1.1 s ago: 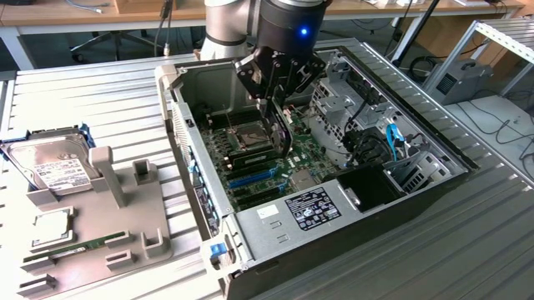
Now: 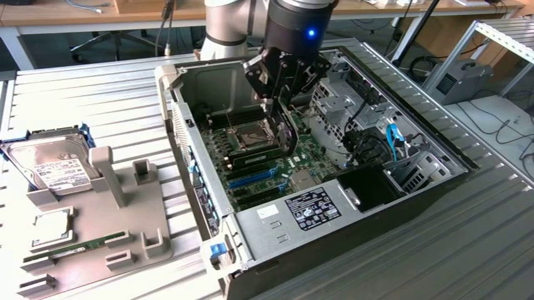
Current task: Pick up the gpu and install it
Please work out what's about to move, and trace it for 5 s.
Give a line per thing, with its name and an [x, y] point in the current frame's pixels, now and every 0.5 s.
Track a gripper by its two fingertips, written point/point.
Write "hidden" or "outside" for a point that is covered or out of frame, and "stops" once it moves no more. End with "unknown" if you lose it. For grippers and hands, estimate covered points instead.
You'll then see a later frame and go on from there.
gripper: [283, 110]/[274, 112] [286, 110]/[277, 111] [290, 110]/[282, 111] [296, 109]/[288, 110] stops

